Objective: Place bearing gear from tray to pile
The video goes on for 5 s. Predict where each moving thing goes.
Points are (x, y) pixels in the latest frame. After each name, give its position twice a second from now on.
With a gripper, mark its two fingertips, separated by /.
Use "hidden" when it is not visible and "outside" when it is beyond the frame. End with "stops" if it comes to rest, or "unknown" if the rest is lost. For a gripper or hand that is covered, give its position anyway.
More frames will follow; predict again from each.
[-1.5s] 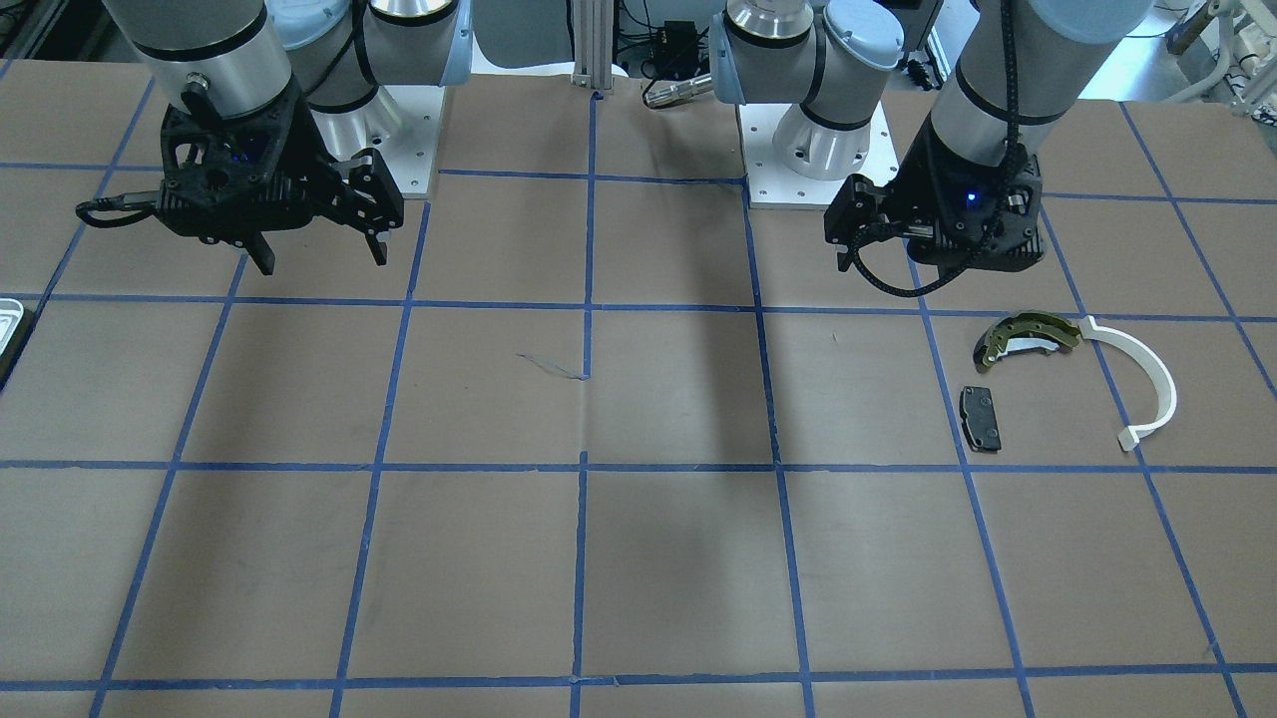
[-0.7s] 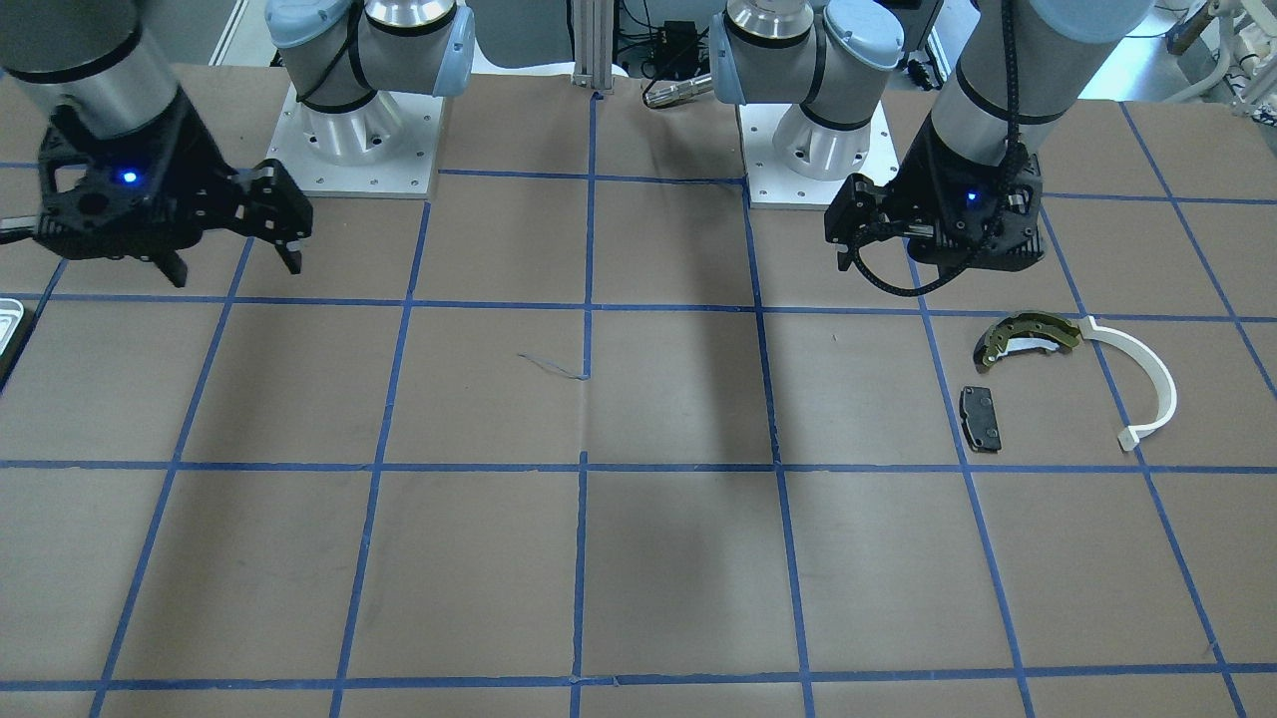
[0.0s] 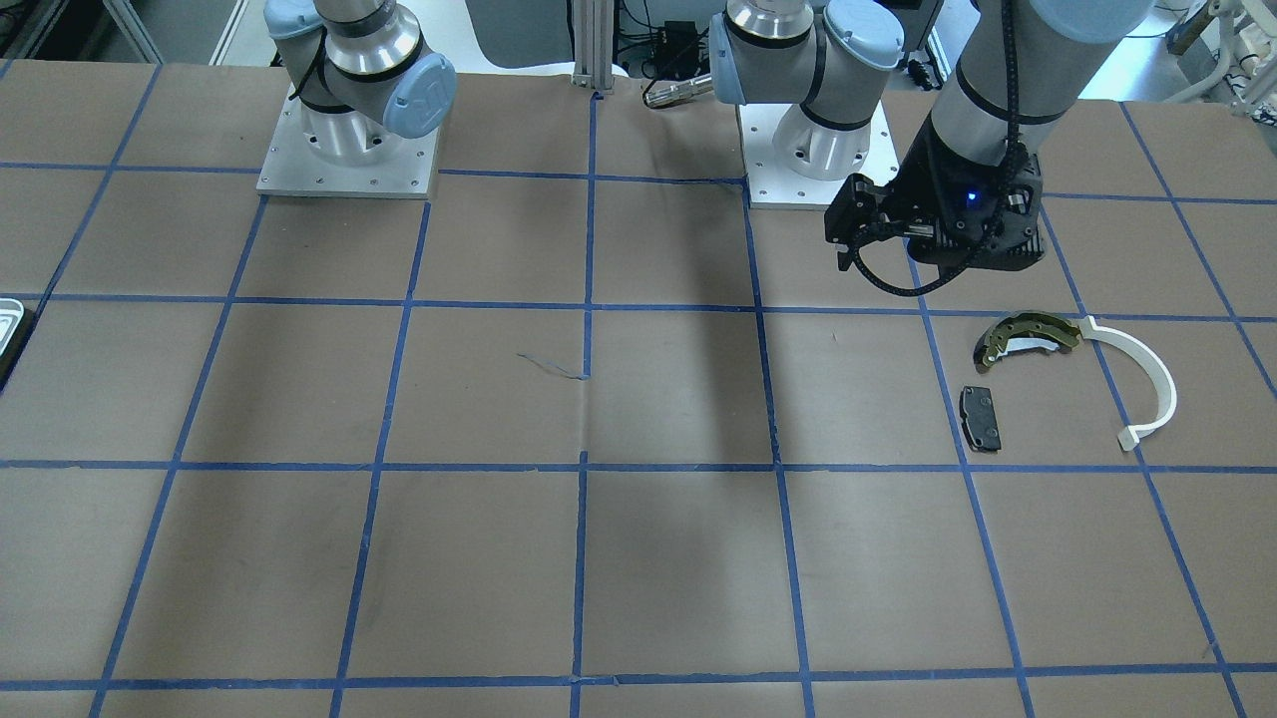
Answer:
robot's right gripper: outside outside outside outside outside outside outside outside (29, 407)/(6, 405) (265, 440)/(242, 440) (454, 415)/(432, 415)

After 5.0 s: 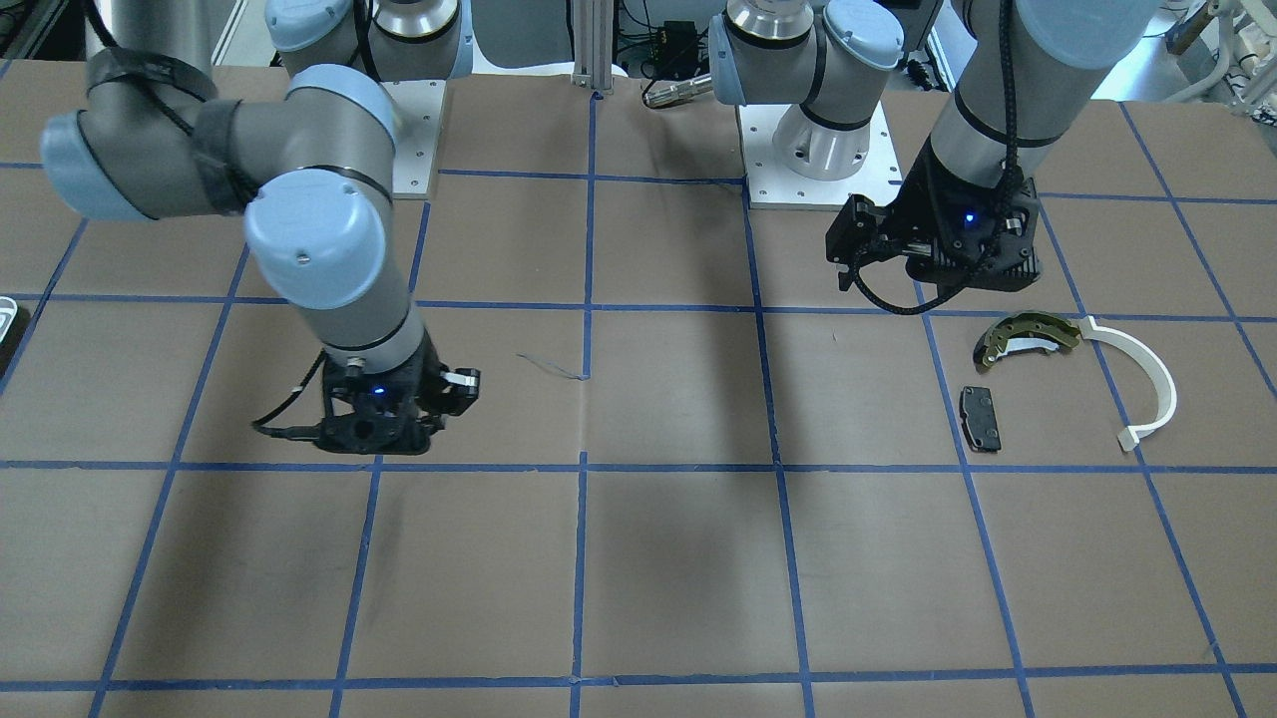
robot's left gripper: (933, 294)/(844, 285) (929, 308)/(841, 299) (928, 315)/(841, 307) (910, 334)/(826, 326) (799, 385)/(718, 377) (695, 428)/(622, 415) (662, 444)/(594, 428) (650, 447)/(593, 433) (635, 445)/(604, 437) (624, 442)/(607, 438) (691, 461)/(672, 458)
robot's right gripper: (437, 418)/(416, 417) (587, 414)/(567, 414) (651, 412)/(608, 411) (514, 431)/(432, 435) (167, 412)/(80, 401) outside outside outside outside outside outside

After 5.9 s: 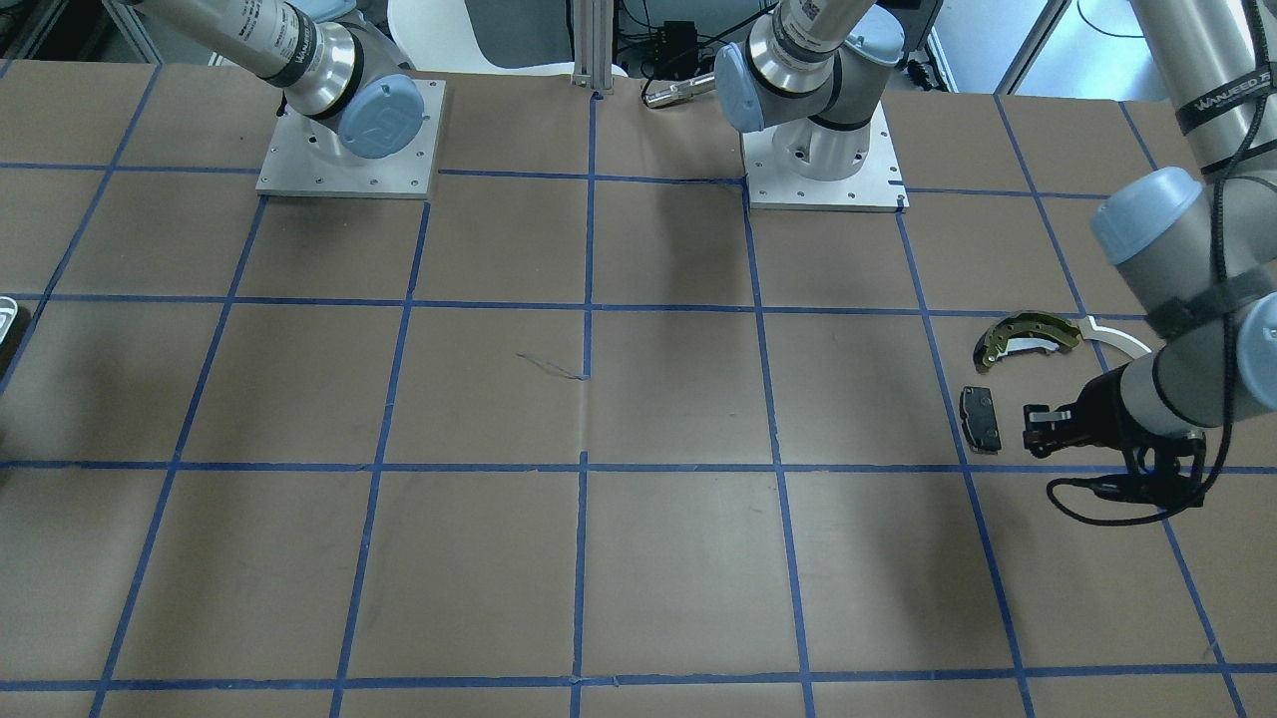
robot's left gripper: (1041, 443)/(1023, 442) (1066, 422)/(1049, 421) (1034, 415)/(1018, 414) (1036, 407)/(1020, 406) (1043, 399)/(1024, 398) (1079, 407)/(1017, 404) (1088, 436)/(1014, 431) (1032, 450)/(955, 451) (887, 455)/(809, 456) (743, 448)/(666, 445) (682, 437)/(609, 430)
robot's right gripper: outside outside outside (98, 385)/(77, 383) (370, 370)/(350, 366) (556, 388)/(539, 387) (624, 389)/(606, 389) (620, 404)/(558, 409) (484, 389)/(400, 391) (411, 320)/(313, 316) (380, 295)/(277, 297)

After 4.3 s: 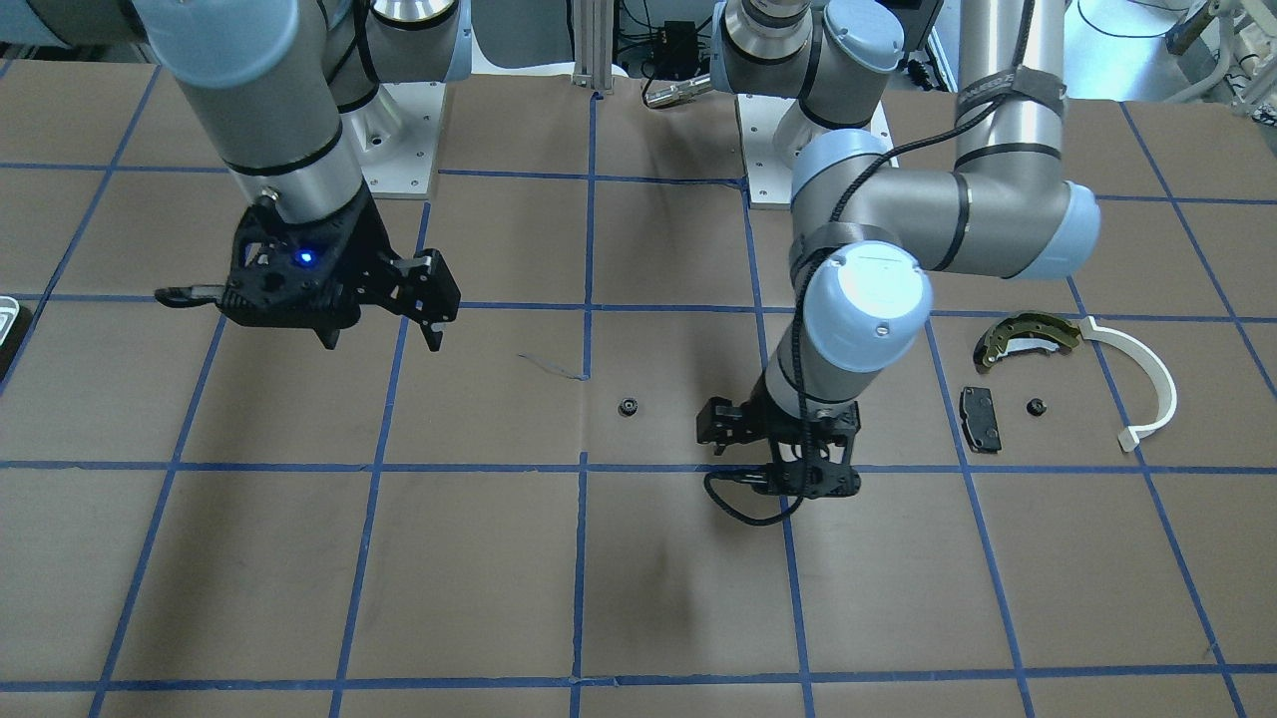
robot's left gripper: (804, 449)/(725, 447) (698, 442)/(623, 437) (677, 429)/(606, 422) (664, 420)/(603, 413) (662, 409)/(605, 401) (649, 405)/(613, 401) (638, 405)/(621, 403) (671, 411)/(653, 409) (816, 421)/(798, 420) (1013, 415)/(995, 412) (1095, 393)/(1079, 389)
robot's right gripper: (435, 345)/(341, 343) (393, 300)/(293, 297) (355, 291)/(249, 294) (335, 280)/(232, 275) stops

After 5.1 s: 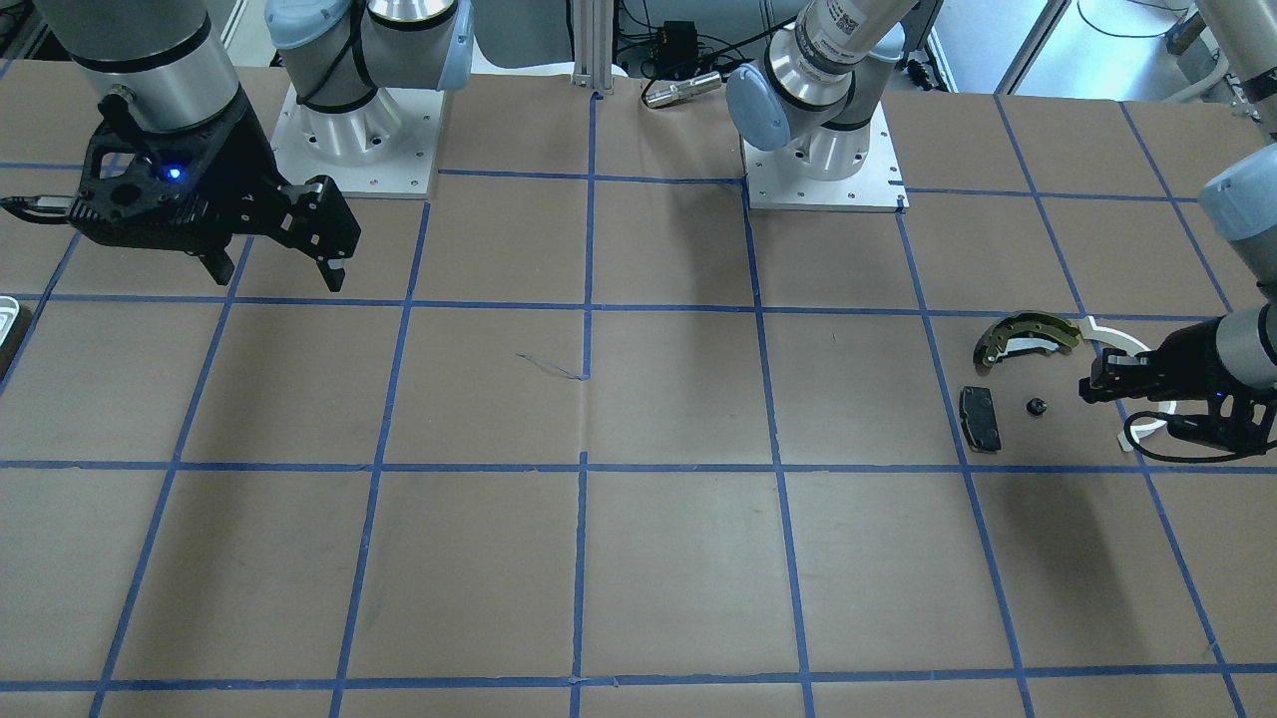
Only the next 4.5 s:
robot's left gripper: (1096, 393)/(1080, 389) (1084, 397)/(1069, 394) (1074, 397)/(1060, 394) (1069, 396)/(1054, 393) (1079, 399)/(1047, 392) (1110, 415)/(1055, 405) (1111, 412)/(1031, 403) (1015, 372)/(924, 361) (903, 314)/(810, 299) (893, 279)/(803, 265)

